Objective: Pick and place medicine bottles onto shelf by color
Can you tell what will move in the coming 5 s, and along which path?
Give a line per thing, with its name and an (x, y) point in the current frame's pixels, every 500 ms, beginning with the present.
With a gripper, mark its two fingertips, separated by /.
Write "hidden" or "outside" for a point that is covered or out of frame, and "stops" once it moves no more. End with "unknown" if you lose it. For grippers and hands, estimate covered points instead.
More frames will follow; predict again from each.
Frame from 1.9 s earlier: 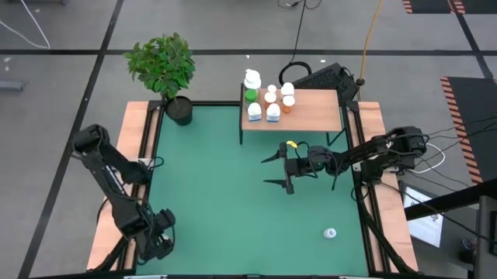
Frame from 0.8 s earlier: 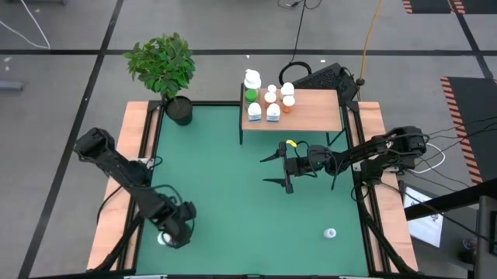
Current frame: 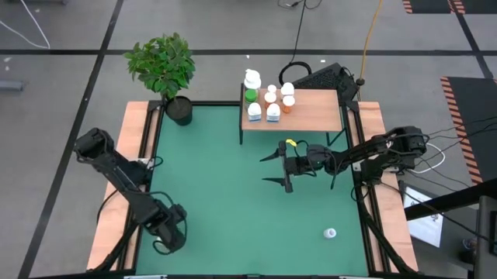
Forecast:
orange bottle with white cap: (165, 239) hidden hidden (187, 215) (187, 215) (187, 215) (187, 215) (187, 215) (187, 215) (187, 213) (202, 212)
robot's left gripper: (164, 226)/(175, 243) (153, 230)/(167, 244) (162, 229)/(169, 239) (184, 212)/(189, 223) (213, 193)/(215, 202) (186, 173)/(191, 182) (182, 165)/(188, 173) (179, 162)/(186, 170) stops
robot's right gripper: (262, 178)/(260, 161) (261, 178)/(259, 161) (256, 177)/(253, 161) (257, 187)/(251, 170) (250, 190)/(246, 174) (217, 209)/(211, 194) (193, 220)/(186, 202) (190, 225)/(182, 208) (188, 219)/(183, 207) (188, 216)/(184, 206) (204, 215)/(198, 207)

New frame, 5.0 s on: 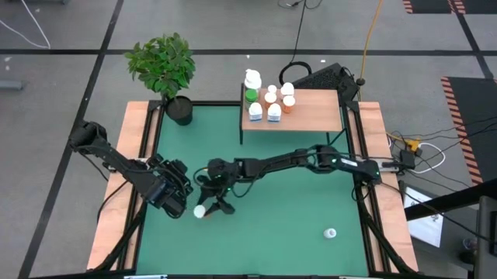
orange bottle with white cap: (202, 212) (249, 162) (283, 128) (291, 117) (291, 115) (291, 115) (287, 116) stops
robot's left gripper: (177, 162)/(184, 170) (181, 161)/(188, 169) (215, 160)/(219, 169) (223, 160)/(227, 170) (223, 160)/(227, 169) (220, 160)/(225, 170) (220, 159)/(226, 169) (221, 159)/(226, 170) (257, 186)/(253, 200) (290, 200)/(285, 212) (294, 203)/(289, 215)
robot's right gripper: (204, 215)/(198, 207) (242, 172)/(242, 161) (285, 126)/(292, 118) (288, 117)/(294, 110) (287, 117)/(296, 107) (290, 124)/(299, 115) (288, 124)/(294, 117) (289, 132)/(293, 125) (301, 187)/(303, 179) (329, 232)/(329, 224) (333, 238)/(332, 228)

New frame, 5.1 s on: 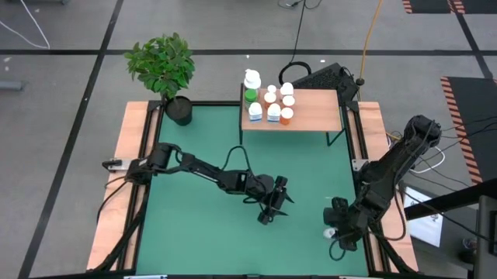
small white and pink bottle: (330, 233) (329, 232) hidden (308, 191) hidden hidden hidden hidden hidden (299, 104) (299, 104)
robot's left gripper: (294, 203)/(288, 215) (293, 199)/(288, 211) (294, 199)/(290, 211) (286, 195)/(284, 207) (279, 197)/(278, 209) (273, 195)/(273, 207) (273, 195)/(273, 207) (273, 195)/(273, 207) (273, 195)/(273, 206) (270, 189)/(270, 201) (244, 174)/(245, 184)
robot's right gripper: (333, 239)/(332, 229) (333, 239)/(328, 230) (325, 231)/(323, 224) (306, 180)/(307, 173) (304, 113)/(308, 108) (301, 97)/(305, 93) (302, 100)/(306, 96) (299, 103)/(302, 99) (298, 109)/(302, 102) (307, 107)/(312, 98) (299, 142)/(301, 134)

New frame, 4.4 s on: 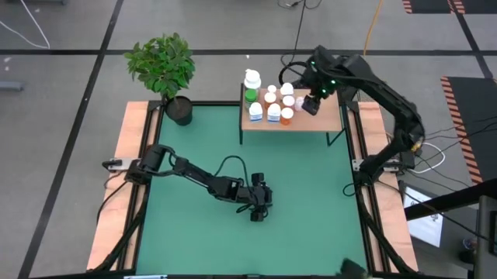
robot's left gripper: (272, 192)/(272, 204) (252, 173)/(253, 185) (216, 174)/(216, 175) (207, 165)/(207, 166) (204, 168)/(204, 169) (204, 166)/(204, 167) (202, 171)/(202, 172) stops
robot's right gripper: (304, 105)/(309, 97) (306, 134)/(310, 126) (287, 170)/(285, 165) (302, 168)/(302, 167) (312, 168)/(311, 167) (309, 168)/(309, 167) (315, 169)/(315, 168) (320, 177)/(319, 176) (315, 172)/(315, 171) (318, 188)/(318, 187) (313, 174)/(313, 173)

